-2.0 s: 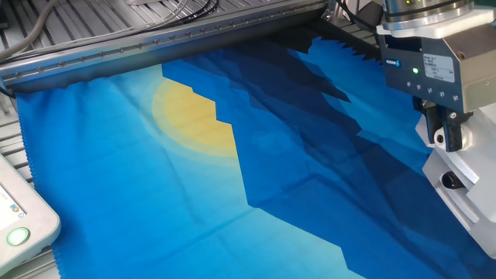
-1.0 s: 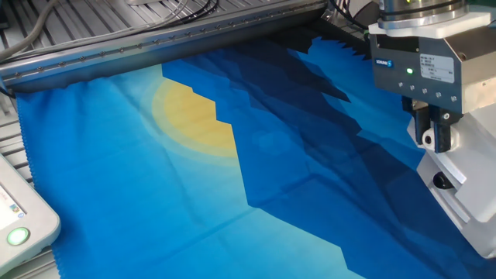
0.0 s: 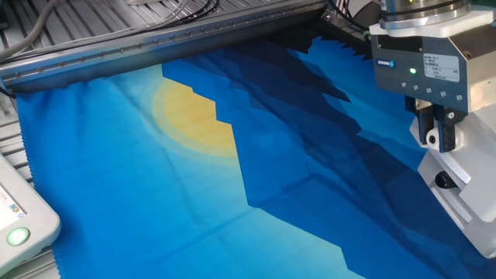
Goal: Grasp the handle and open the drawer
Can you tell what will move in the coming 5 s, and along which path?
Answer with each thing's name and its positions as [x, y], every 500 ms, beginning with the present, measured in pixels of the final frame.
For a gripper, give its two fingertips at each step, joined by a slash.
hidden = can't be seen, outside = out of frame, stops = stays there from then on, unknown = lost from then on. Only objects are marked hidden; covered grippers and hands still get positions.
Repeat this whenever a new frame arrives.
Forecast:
white plastic drawer with knob: [482, 146] [481, 147] [478, 148] [477, 148] [476, 148] [471, 148] [465, 152] [460, 154] [455, 155] [452, 157] [450, 157]
gripper: [442, 142]/[437, 140] [438, 147]/[434, 145] [432, 150]/[428, 148] [431, 149]/[427, 148] [431, 148]/[426, 146] [425, 149]/[421, 147] [418, 156]/[414, 154] [410, 157]/[406, 154] [403, 158]/[399, 156] [399, 160]/[395, 158] [398, 160]/[394, 158]

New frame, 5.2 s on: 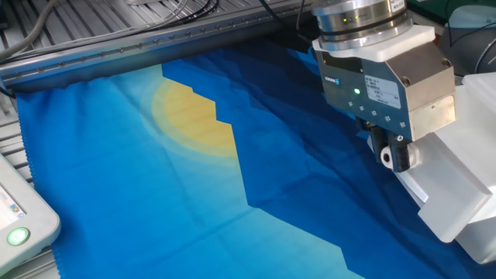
gripper: [398, 160]/[394, 158] [398, 161]/[394, 159] [399, 162]/[395, 160] [401, 164]/[397, 161] [402, 166]/[398, 164] [402, 167]/[398, 165] [403, 168]/[399, 166] [400, 169]/[396, 167] [400, 173]/[395, 170] [414, 179]/[385, 166] [410, 179]/[367, 159]

